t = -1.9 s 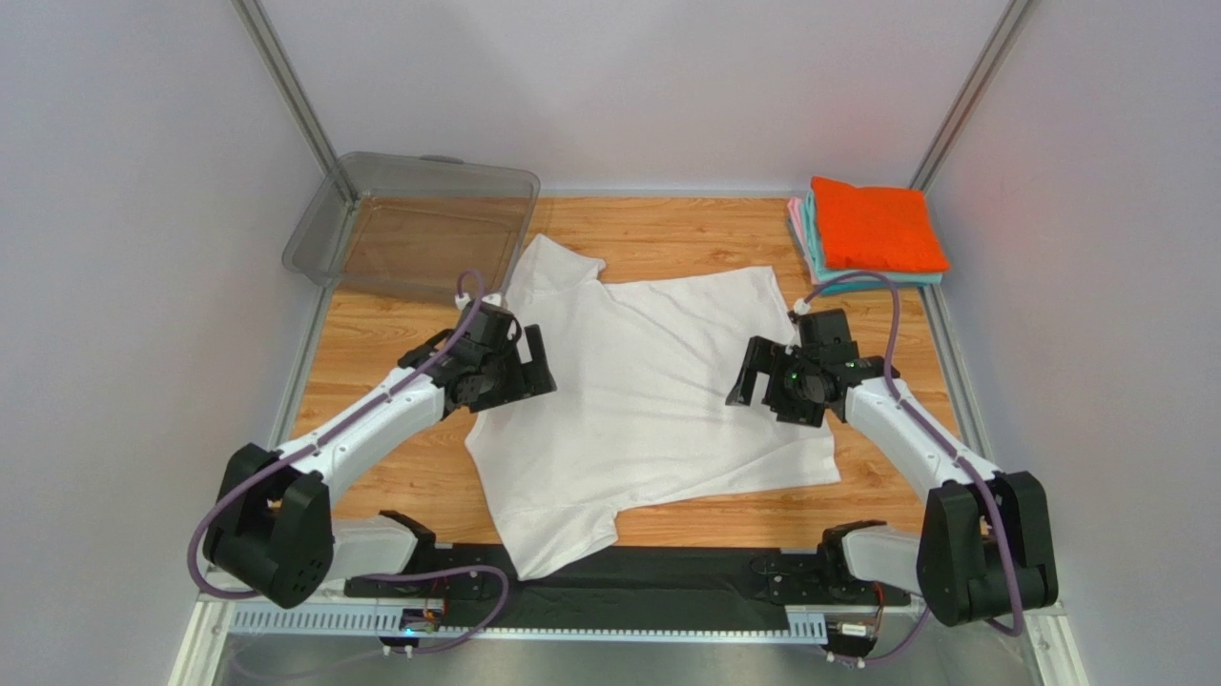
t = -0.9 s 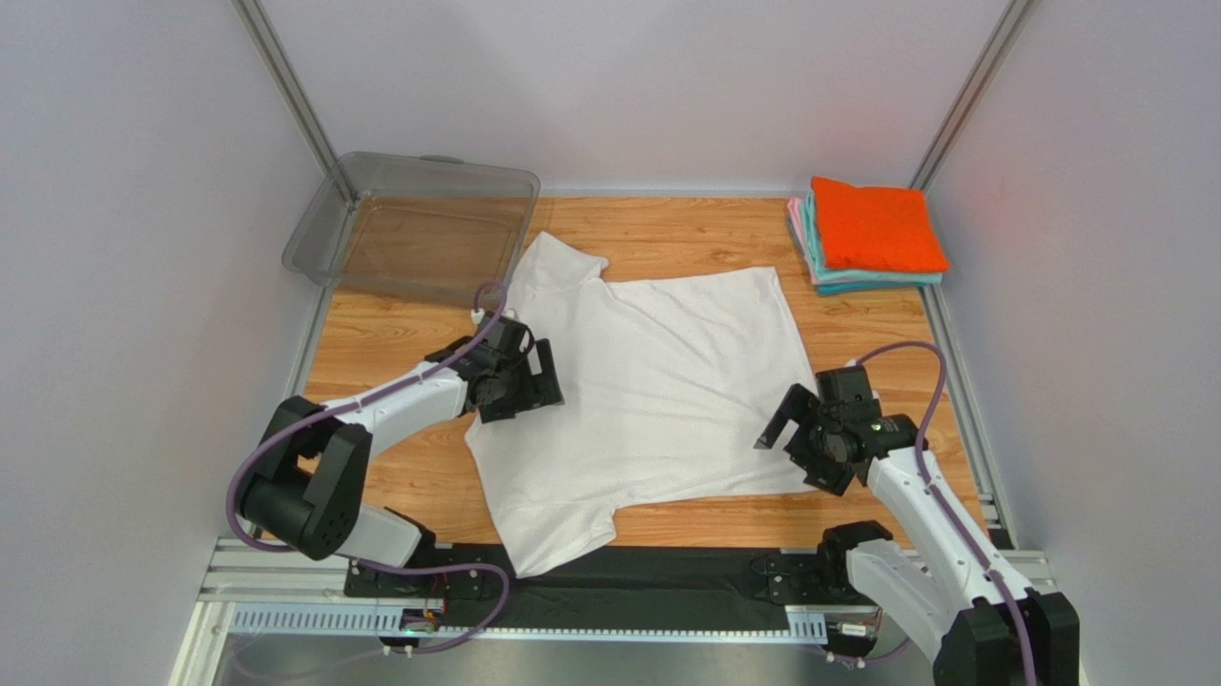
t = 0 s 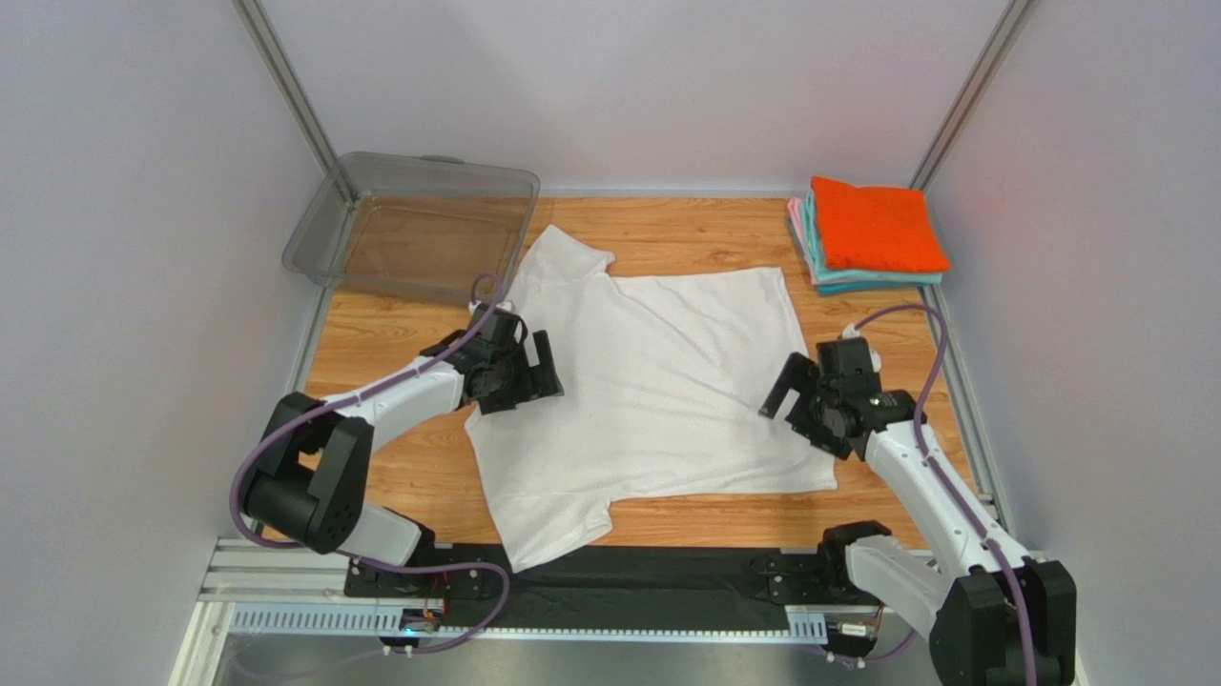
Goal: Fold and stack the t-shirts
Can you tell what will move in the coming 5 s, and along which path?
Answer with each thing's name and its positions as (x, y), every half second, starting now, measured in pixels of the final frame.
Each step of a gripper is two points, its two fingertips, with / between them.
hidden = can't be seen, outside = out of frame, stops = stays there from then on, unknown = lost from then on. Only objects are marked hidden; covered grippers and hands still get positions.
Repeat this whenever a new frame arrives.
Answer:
white t-shirt: (637, 389) (637, 389) (639, 386) (651, 372) (656, 366) stops
robot's left gripper: (516, 404)/(561, 390) (538, 321)/(584, 310) (564, 307)/(608, 299) (587, 293)/(629, 282) (578, 286)/(619, 274) (621, 307)/(668, 309) (654, 387)/(697, 392) stops
robot's right gripper: (764, 411)/(812, 439) (717, 287)/(764, 303) (697, 275)/(739, 286) (742, 258)/(782, 275) (739, 257)/(779, 270) (757, 303)/(811, 318) (821, 425)/(849, 454) (841, 447)/(851, 458) (843, 452)/(850, 459) (839, 447)/(846, 455) (852, 451)/(852, 451)

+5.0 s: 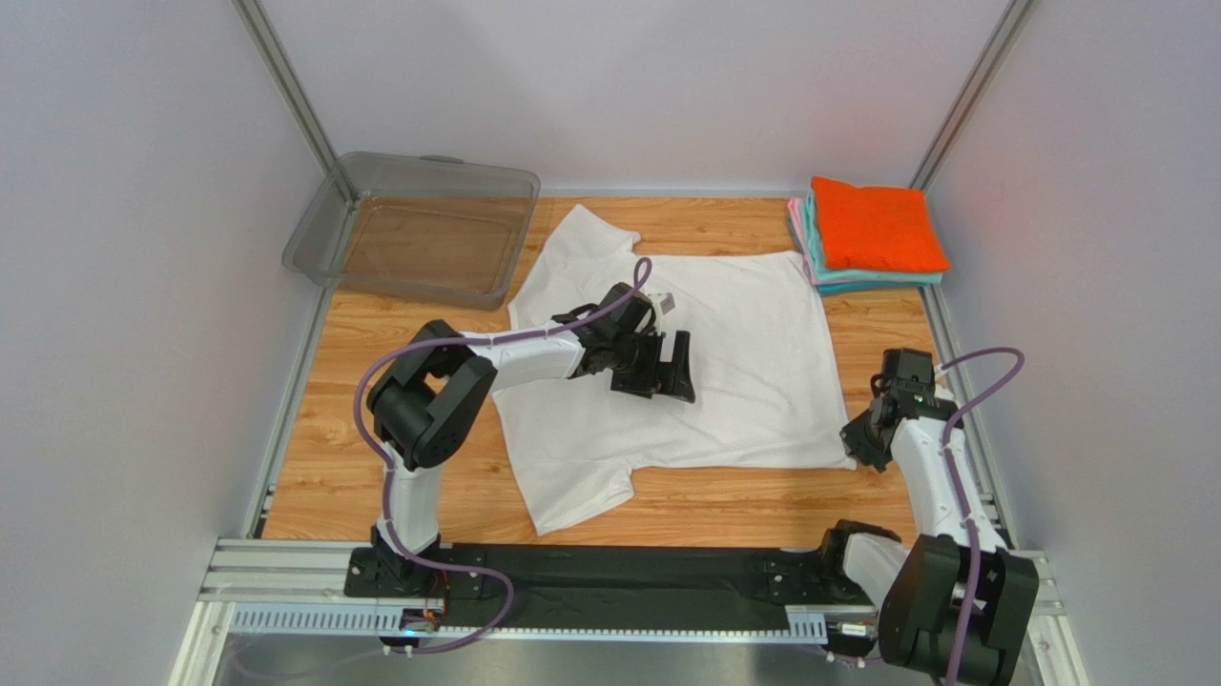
robot's left gripper: (652, 394)/(693, 397) (650, 391)/(690, 394) (632, 386)/(675, 391) (545, 479)/(590, 479) (508, 528)/(547, 517) (537, 527)/(541, 525) (541, 518)/(541, 518) (545, 511)/(545, 511) (548, 505)/(548, 505) (556, 482)/(556, 482) (560, 428)/(560, 428)
robot's right gripper: (852, 452)/(852, 452) (843, 458)/(859, 479) (840, 391)/(881, 438) (826, 391)/(866, 433) (806, 403)/(848, 442) (810, 417)/(844, 463) (797, 446)/(826, 492) (801, 464)/(821, 500) (816, 463)/(820, 470) (816, 461)/(816, 461) (816, 425)/(816, 425)

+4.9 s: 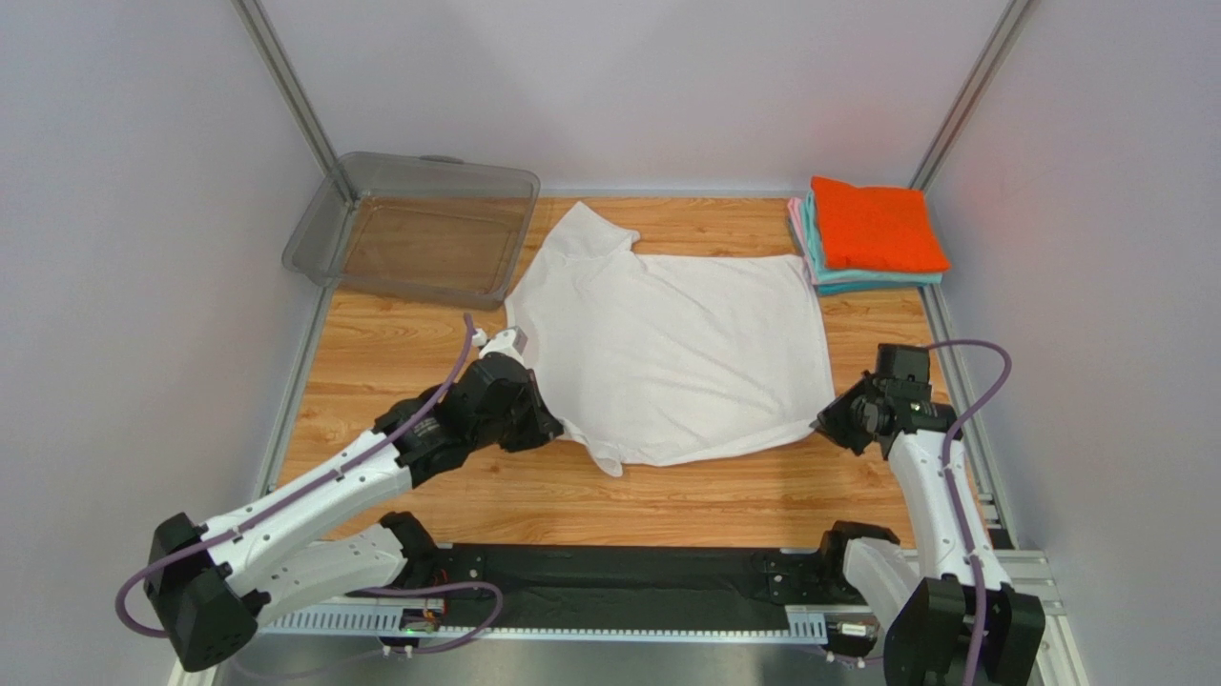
white t-shirt: (660, 351) (660, 338) (660, 332) (660, 328) (660, 326) (660, 326) (660, 326) (652, 360) (638, 413) (633, 425) (632, 427)
robot's left gripper: (560, 428)/(560, 428) (545, 384)/(545, 384) (545, 357)/(545, 357) (538, 342)/(538, 342) (536, 331)/(541, 329) (524, 332)/(565, 317) (555, 370)/(598, 355) (546, 403)/(590, 390) (527, 480)/(572, 464) (506, 481)/(551, 461) (487, 366)/(540, 354)
robot's right gripper: (816, 425)/(816, 425) (811, 384)/(811, 384) (805, 359)/(805, 359) (803, 343)/(803, 343) (802, 336)/(802, 337) (787, 310)/(821, 347) (750, 348)/(790, 375) (748, 377)/(790, 404) (744, 452)/(787, 483) (750, 449)/(793, 479) (775, 376)/(826, 394)

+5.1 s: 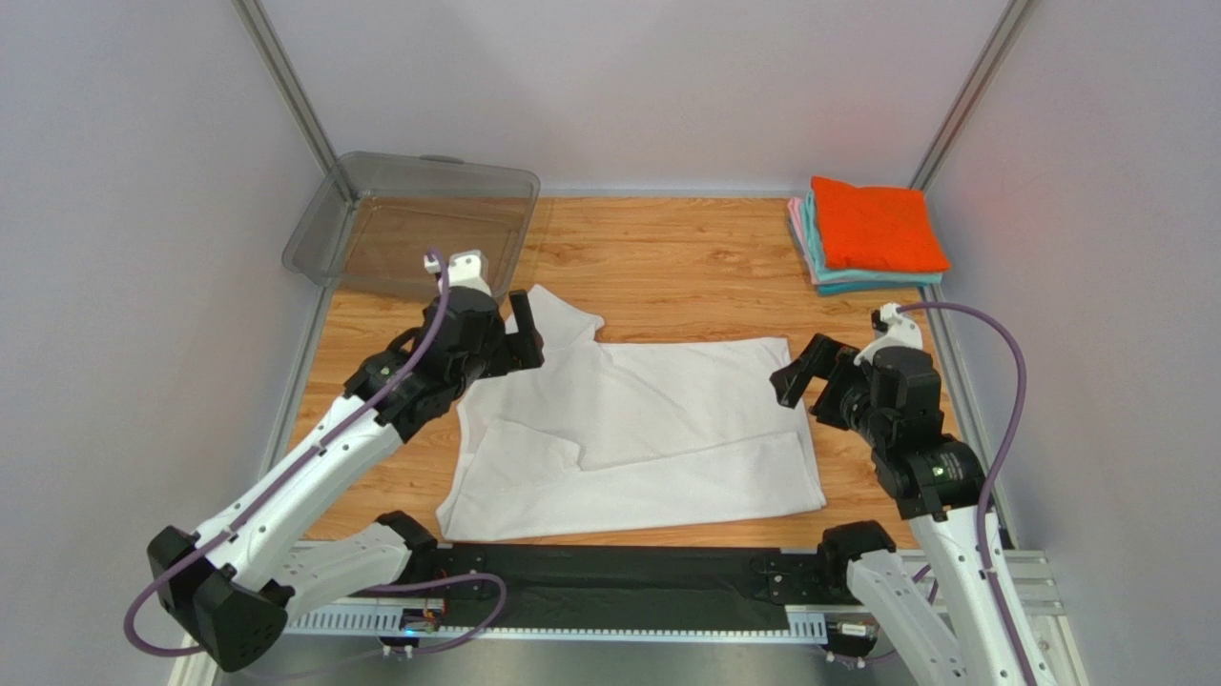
robot's left gripper: (484, 347)/(539, 339) (512, 290)/(564, 289) (530, 275)/(575, 277) (527, 282)/(562, 285) (530, 288)/(554, 290) (544, 291)/(544, 291) (554, 299)/(554, 299) (559, 318)/(559, 318) (558, 329)/(558, 329) (556, 334)/(556, 334) (548, 350)/(548, 350)
robot's right gripper: (775, 376)/(827, 392) (769, 380)/(821, 395) (764, 381)/(816, 397) (763, 382)/(815, 398) (763, 384)/(814, 399) (762, 384)/(814, 399) (768, 349)/(820, 368) (767, 319)/(803, 332) (767, 329)/(796, 339) (778, 343)/(781, 344) (781, 344)/(782, 345)

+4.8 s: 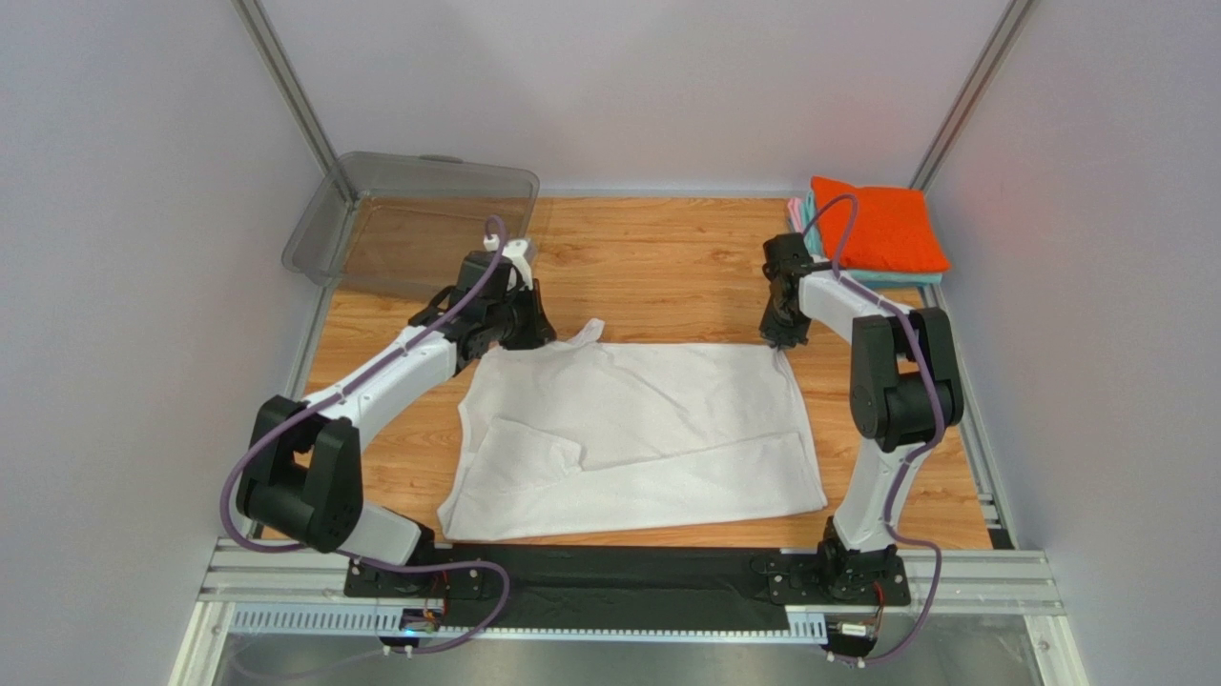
white t-shirt: (635, 436) (638, 444) (640, 453) (642, 459) (641, 464) (638, 468) (637, 469) (632, 466) (634, 455) (640, 440) (663, 428)
robot's left gripper: (555, 335)/(555, 335) (539, 370)/(539, 370) (513, 397)/(513, 397) (500, 438)/(500, 438) (500, 474)/(500, 474) (484, 514)/(520, 490) (495, 487)/(534, 465) (515, 447)/(557, 427) (510, 428)/(552, 408) (546, 375)/(586, 358) (624, 310)/(663, 298)
robot's right gripper: (778, 345)/(780, 346) (785, 345)/(786, 346) (793, 355)/(793, 356) (790, 359)/(791, 359) (789, 378)/(790, 378) (782, 406)/(811, 416) (750, 389)/(801, 403) (729, 406)/(777, 421) (744, 432)/(793, 451) (737, 443)/(785, 464) (680, 536)/(724, 543)

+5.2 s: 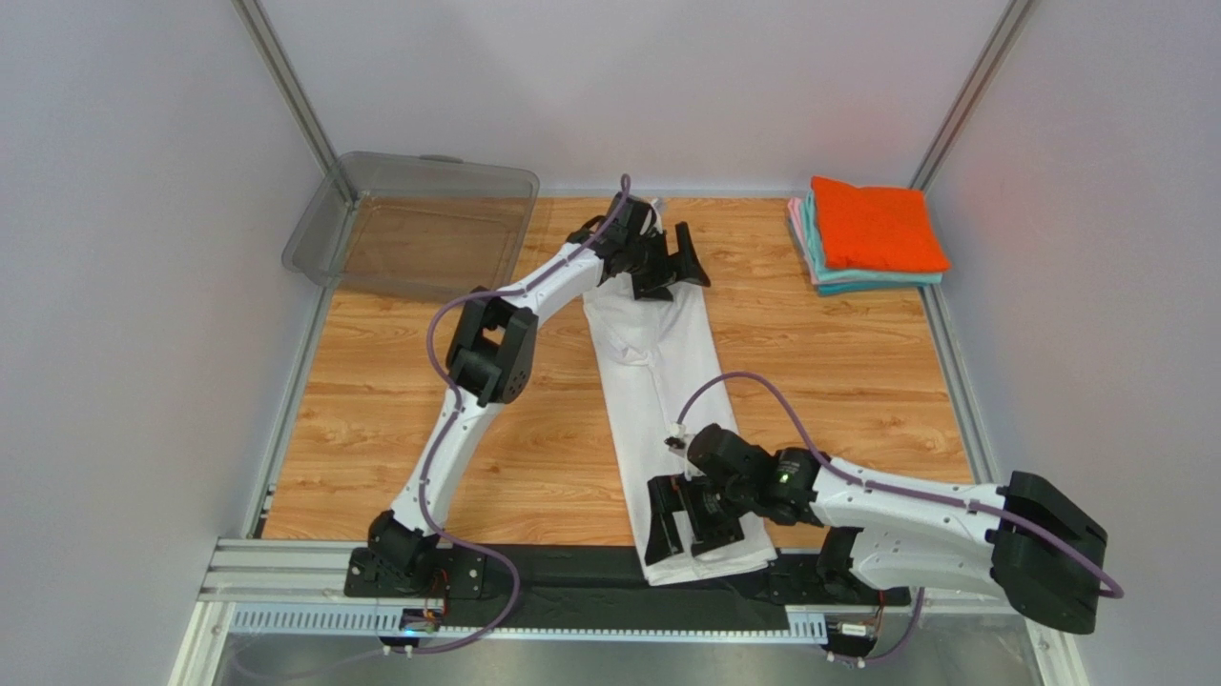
white t-shirt: (674, 423) (677, 416) (677, 410) (674, 407) (662, 395) (651, 379) stops
robot's left gripper: (672, 297)/(708, 283) (704, 277)/(732, 260) (644, 292)/(672, 301) (531, 444)/(569, 450) (508, 448)/(551, 449) (530, 487)/(571, 488) (555, 517)/(591, 519) (579, 516)/(599, 515) (586, 518)/(586, 518) stops
robot's right gripper: (646, 560)/(689, 552) (655, 475)/(703, 466) (679, 447)/(733, 441) (650, 467)/(701, 458) (612, 444)/(662, 443) (616, 441)/(667, 430) (665, 481)/(714, 473) (680, 509)/(725, 504) (683, 523)/(717, 519) (689, 531)/(699, 530) (701, 535)/(701, 535)

